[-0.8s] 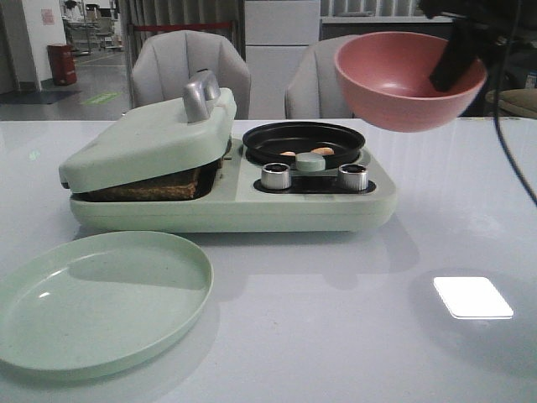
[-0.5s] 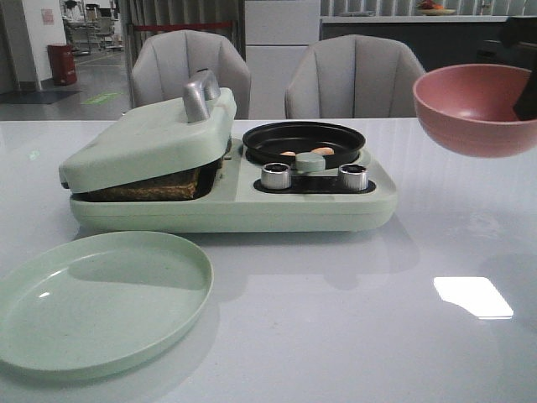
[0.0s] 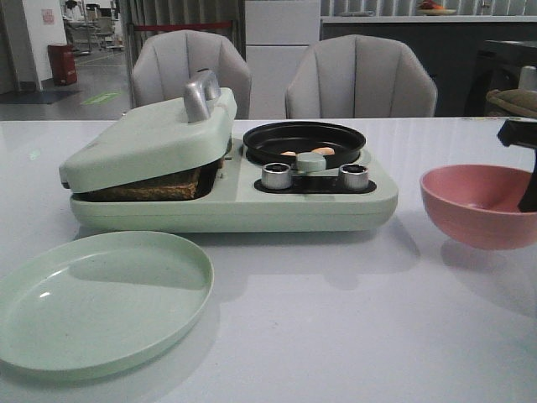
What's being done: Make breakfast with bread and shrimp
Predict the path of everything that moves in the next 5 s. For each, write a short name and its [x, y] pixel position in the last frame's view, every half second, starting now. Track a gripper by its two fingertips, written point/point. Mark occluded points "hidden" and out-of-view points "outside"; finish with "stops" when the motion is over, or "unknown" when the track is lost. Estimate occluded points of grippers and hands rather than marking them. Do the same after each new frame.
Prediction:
pink bowl: [487, 207] [482, 218] stops
robot's right gripper: [527, 208]/outside [512, 201]/outside [479, 39]/[528, 43] outside outside stops

